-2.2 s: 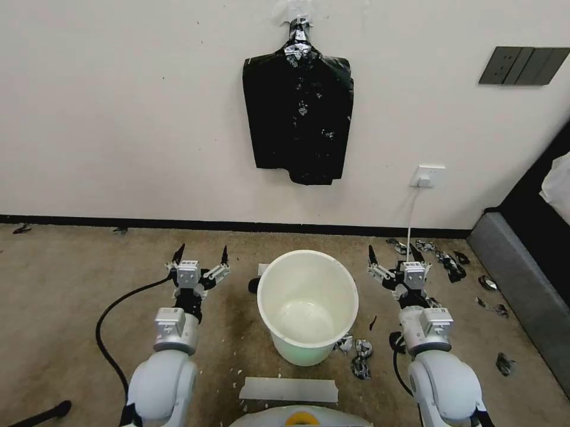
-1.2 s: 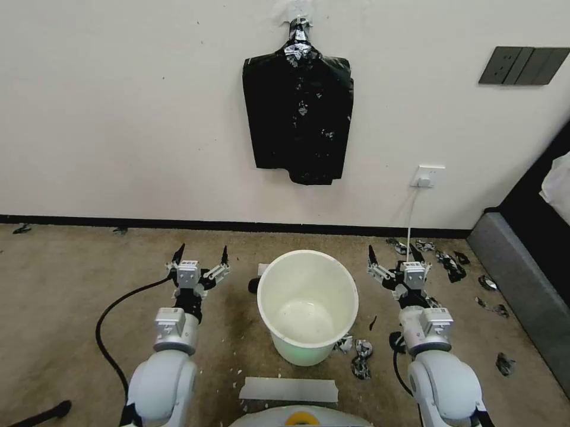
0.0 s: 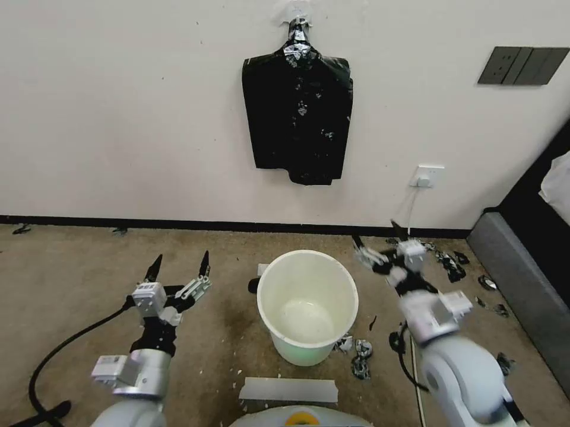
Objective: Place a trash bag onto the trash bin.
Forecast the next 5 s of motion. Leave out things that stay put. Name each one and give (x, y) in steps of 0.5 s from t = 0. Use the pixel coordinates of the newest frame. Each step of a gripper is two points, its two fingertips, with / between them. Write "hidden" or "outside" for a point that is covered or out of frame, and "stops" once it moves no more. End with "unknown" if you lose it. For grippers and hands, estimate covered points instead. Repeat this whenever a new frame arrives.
robot's left gripper: (164, 258)/(208, 255) (170, 251)/(215, 251) (160, 252)/(206, 250) (159, 254)/(205, 251) (162, 259)/(207, 255) (164, 260)/(209, 256) (165, 260)/(210, 256) (164, 260)/(209, 257) (164, 259)/(209, 256) (163, 256)/(209, 253) (127, 161)/(174, 166)
robot's right gripper: (392, 222)/(352, 228) (351, 136)/(312, 142) (324, 49)/(278, 55) (316, 45)/(277, 51) (305, 52)/(290, 54) (296, 51)/(296, 51) (297, 71)/(297, 71) (295, 88)/(295, 88) (295, 110)/(295, 110) (296, 137)/(296, 137) (305, 146)/(293, 150)

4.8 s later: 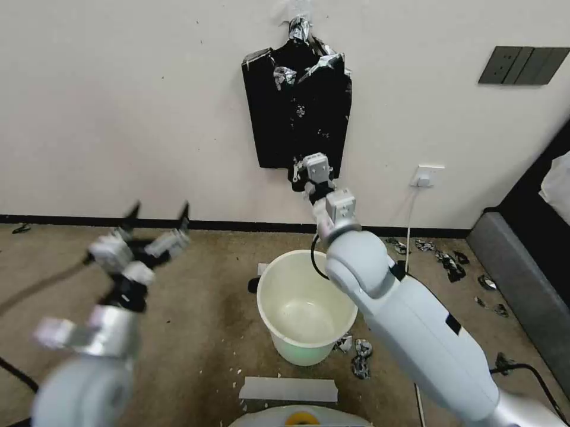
robot's left gripper: (143, 207)/(190, 207) (131, 148)/(177, 156) (129, 170)/(176, 174) (131, 180)/(178, 182) (131, 181)/(178, 182) (132, 180)/(179, 181) (134, 177)/(181, 180) (148, 154)/(196, 169) (166, 98)/(208, 123) (213, 82)/(249, 106) (239, 80)/(270, 108)
robot's right gripper: (297, 147)/(295, 148) (322, 127)/(295, 135) (277, 23)/(242, 71) (290, 57)/(273, 86) (281, 85)/(277, 93) (279, 95)/(279, 95) (281, 129)/(281, 129) (280, 163)/(280, 163) (276, 156)/(276, 157) (266, 149)/(266, 149) (270, 150)/(270, 150)

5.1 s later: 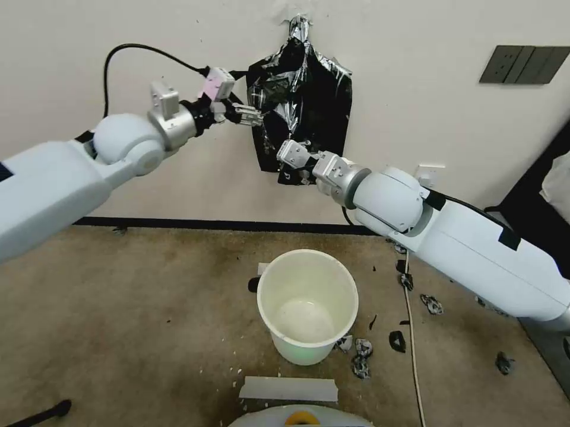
robot's left gripper: (246, 76)/(276, 106) (250, 73)/(276, 106) (248, 88)/(270, 122) (261, 82)/(287, 113) (264, 83)/(280, 101) (272, 91)/(273, 92) (270, 90)/(270, 90) (268, 87)/(268, 87) (268, 87)/(268, 87) (263, 88)/(263, 88) (263, 87)/(263, 87)
robot's right gripper: (271, 149)/(271, 149) (275, 149)/(275, 150) (277, 151)/(277, 151) (282, 149)/(281, 150) (284, 149)/(283, 149) (284, 144)/(282, 148) (313, 94)/(286, 117) (308, 87)/(270, 117) (311, 86)/(276, 113) (306, 89)/(290, 101) (303, 91)/(303, 91)

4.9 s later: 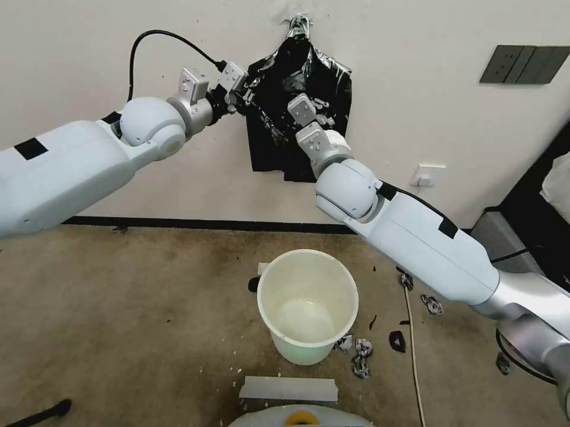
black trash bag: (296, 109) (297, 110) (282, 147) (283, 175) (286, 200) (291, 223) (297, 244) (301, 267) (306, 284) (311, 302) (323, 300)
robot's left gripper: (263, 87)/(263, 88) (262, 93)/(262, 93) (240, 137)/(240, 138) (230, 145)/(230, 145) (233, 194)/(233, 194) (244, 222)/(245, 222) (255, 250)/(255, 250) (255, 274)/(256, 274) (267, 299)/(267, 299) (281, 300)/(281, 300) (298, 292)/(298, 292)
robot's right gripper: (302, 92)/(301, 93) (312, 98)/(312, 98) (324, 132)/(324, 132) (343, 154)/(343, 154) (358, 176)/(358, 176) (367, 206)/(367, 207) (361, 235)/(361, 235) (362, 267)/(362, 267) (362, 295)/(362, 295) (363, 286)/(363, 286) (364, 279)/(364, 279)

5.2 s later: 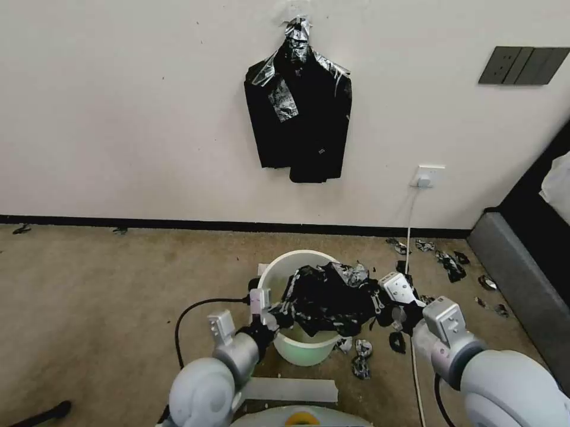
black trash bag: (328, 300) (307, 311) (307, 325) (303, 329) (301, 333) stops
robot's left gripper: (302, 295)/(303, 295) (269, 316)/(269, 316) (264, 323)/(264, 323) (259, 315)/(259, 315) (250, 342)/(250, 342) (252, 334)/(252, 334) (244, 330)/(254, 330) (224, 326)/(254, 333) (219, 322)/(253, 340) (221, 307)/(255, 329) (180, 254)/(222, 266)
robot's right gripper: (365, 279)/(364, 279) (364, 307)/(364, 307) (368, 317)/(368, 317) (363, 315)/(363, 315) (365, 340)/(365, 340) (367, 334)/(367, 334) (372, 330)/(365, 335) (382, 326)/(356, 348) (381, 327)/(349, 361) (358, 326)/(326, 365) (351, 246)/(319, 277)

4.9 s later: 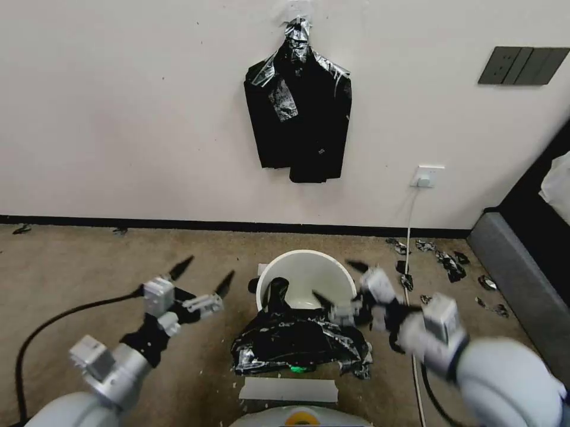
black trash bag: (298, 335) (298, 335) (294, 336) (289, 338) (273, 334) (253, 316) (234, 291) (243, 289) (249, 288) (252, 286) (255, 285)
white trash bin: (306, 306) (306, 306) (304, 306) (302, 307) (295, 307) (282, 302) (269, 291) (273, 298) (276, 303) (277, 305) (278, 307)
robot's left gripper: (194, 260)/(233, 274) (151, 264)/(198, 273) (160, 273)/(205, 285) (171, 279)/(214, 290) (172, 281)/(216, 292) (166, 284)/(210, 292) (155, 280)/(202, 288) (151, 280)/(199, 287) (152, 279)/(200, 286) (150, 276)/(198, 284) (118, 261)/(170, 263)
robot's right gripper: (347, 262)/(314, 293) (337, 238)/(316, 271) (313, 244)/(299, 276) (311, 253)/(306, 267) (310, 260)/(308, 266) (308, 261)/(306, 262) (308, 267)/(306, 267) (315, 287)/(313, 287) (320, 290)/(311, 289) (326, 293)/(297, 292) (312, 233)/(278, 236)

